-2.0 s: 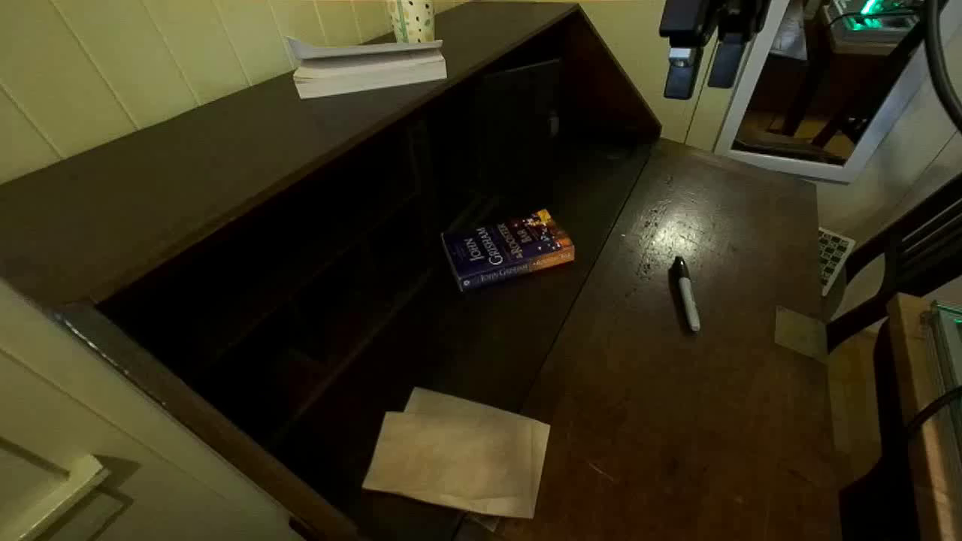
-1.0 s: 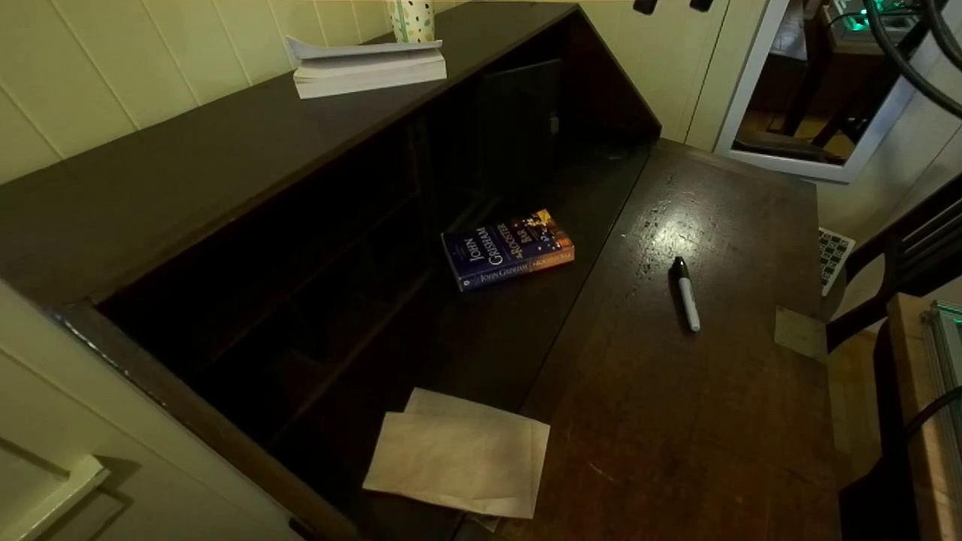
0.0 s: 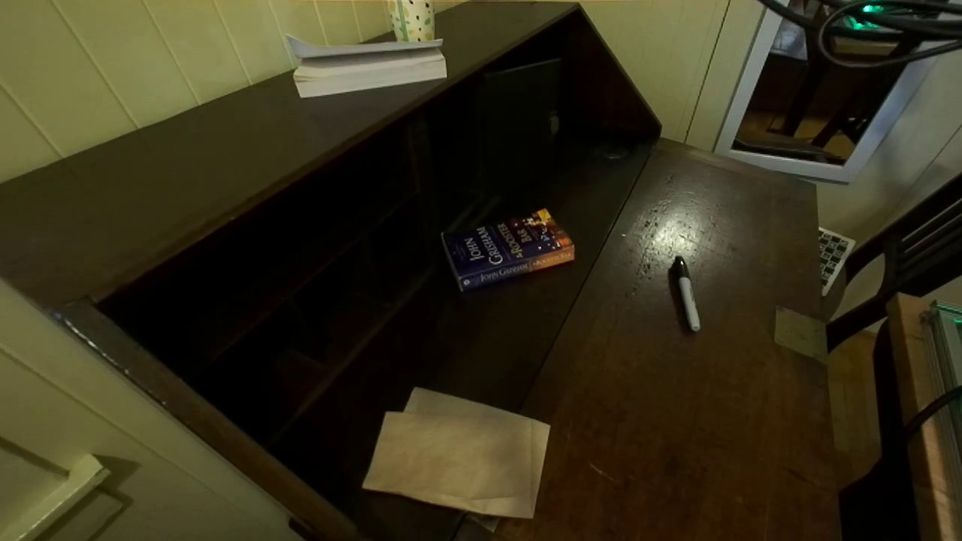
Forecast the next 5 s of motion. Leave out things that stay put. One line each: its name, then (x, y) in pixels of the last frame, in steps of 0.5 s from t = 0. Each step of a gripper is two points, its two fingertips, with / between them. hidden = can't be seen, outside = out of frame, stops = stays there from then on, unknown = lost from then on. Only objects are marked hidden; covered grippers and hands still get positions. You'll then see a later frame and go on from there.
gripper: outside outside outside outside outside outside outside outside (412, 27)/(394, 31) (407, 47)/(407, 47) (427, 52)/(426, 52)

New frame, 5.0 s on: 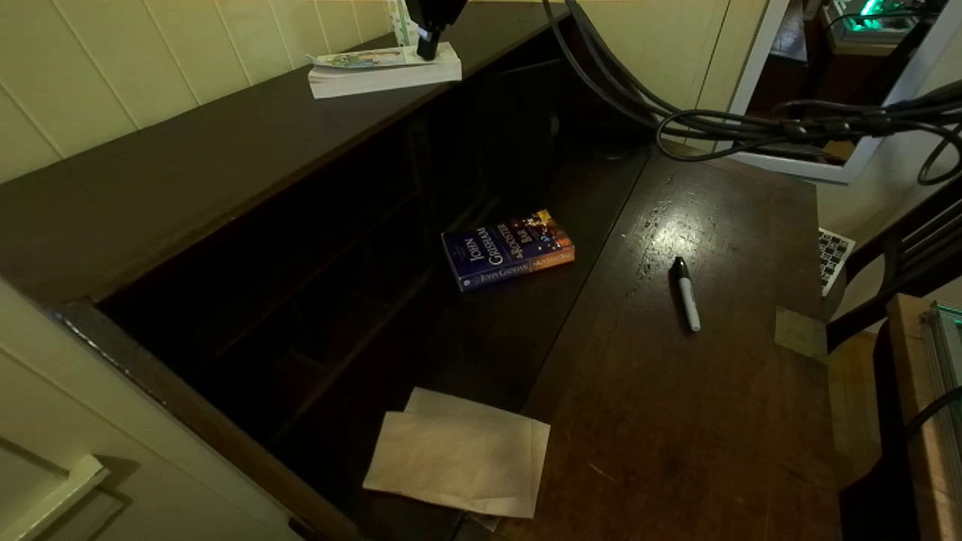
white paperback book: (383, 71) (396, 69) (403, 69) (411, 68) (418, 68) stops
gripper: (427, 52)/(426, 52) (440, 54)/(440, 54) (446, 54)/(446, 54) (453, 52)/(453, 52) (461, 51)/(461, 51) (464, 34)/(450, 39) outside (501, 3)/outside (500, 5)/outside (509, 16)/outside (522, 29)/outside

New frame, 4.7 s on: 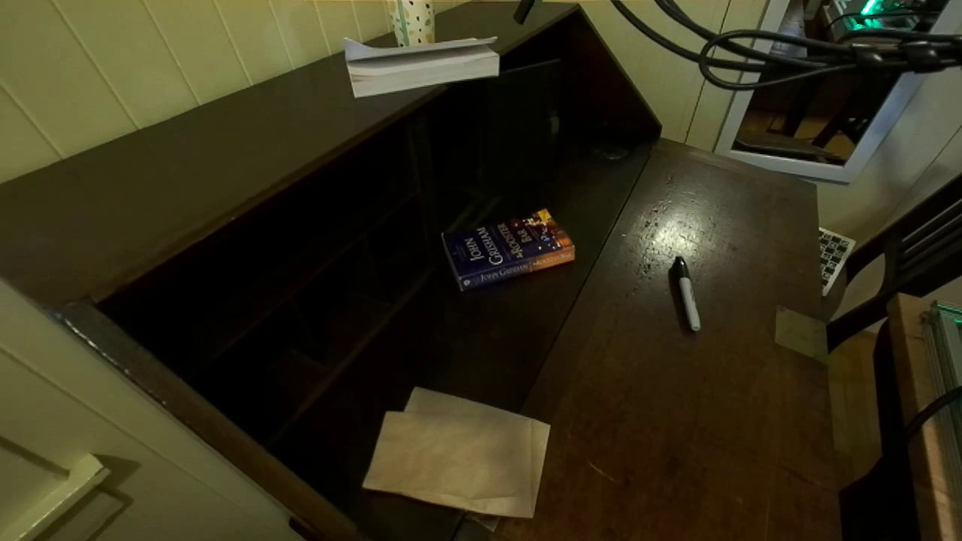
gripper: (517, 18)/outside (520, 34)/outside (528, 54)/(489, 11) (527, 59)/(493, 11) (517, 67)/(487, 13) (502, 76)/(475, 18) (487, 78)/(462, 17) (481, 87)/(455, 27) (478, 87)/(454, 26) (472, 85)/(449, 22) (469, 87)/(446, 26)

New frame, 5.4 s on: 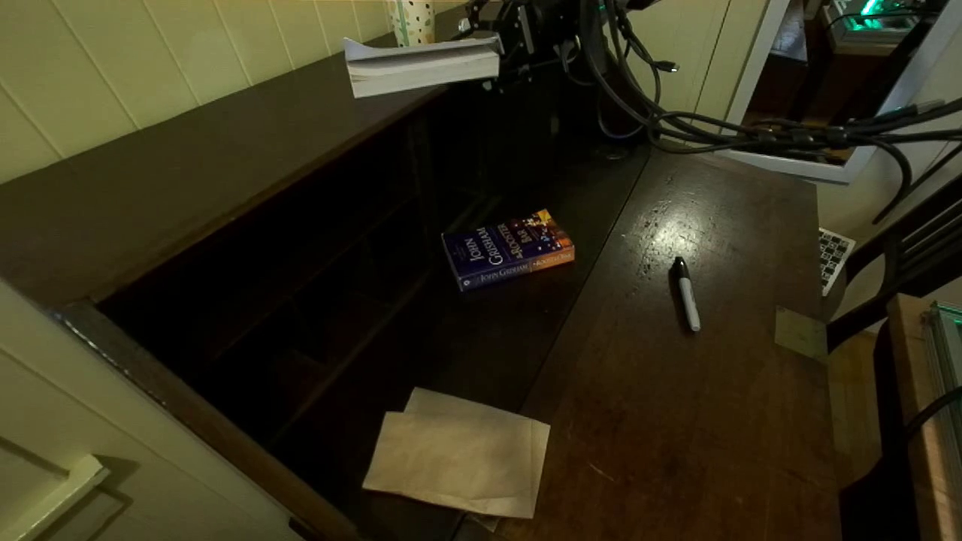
gripper: (464, 87)/(448, 45) (464, 85)/(454, 58) (466, 85)/(455, 58) (467, 84)/(455, 58) (479, 103)/(455, 59) (477, 95)/(458, 62) (495, 106)/(461, 52) (487, 98)/(460, 56) (489, 99)/(461, 53) (475, 79)/(463, 57) (476, 79)/(463, 57)

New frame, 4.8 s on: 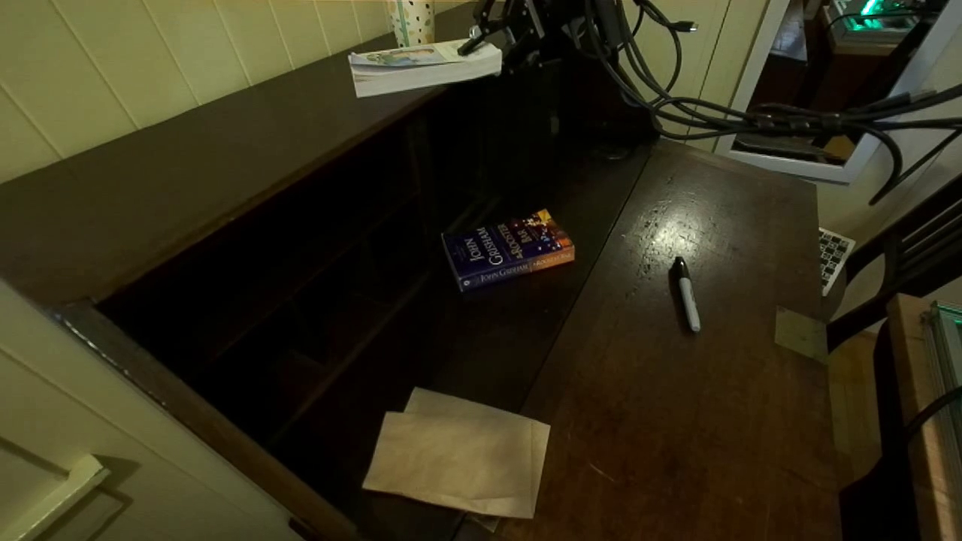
gripper: (475, 79)/(463, 57) (476, 79)/(464, 57) (479, 83)/(468, 59) (475, 82)/(466, 57) (470, 79)/(463, 58) (477, 91)/(459, 37) (472, 91)/(453, 23) (465, 89)/(450, 30) (462, 88)/(456, 65) (459, 79)/(455, 62) (467, 83)/(463, 65)

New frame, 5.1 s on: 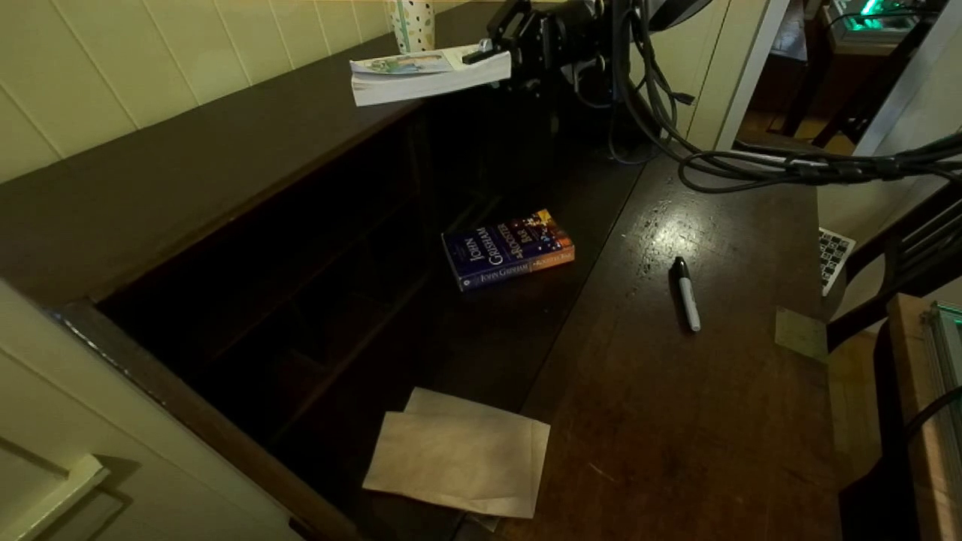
white paperback book: (430, 75) (451, 80) (479, 90) (487, 96) (495, 103) (505, 114) (539, 161) (553, 177) (557, 183) (558, 191) (557, 197)
gripper: (472, 85)/(468, 67) (496, 90)/(491, 71) (528, 99)/(524, 81) (541, 105)/(536, 86) (540, 108)/(534, 90) (553, 126)/(547, 108) (582, 156)/(575, 139) (589, 168)/(582, 153) (593, 175)/(587, 161) (594, 183)/(588, 170) (593, 193)/(587, 180)

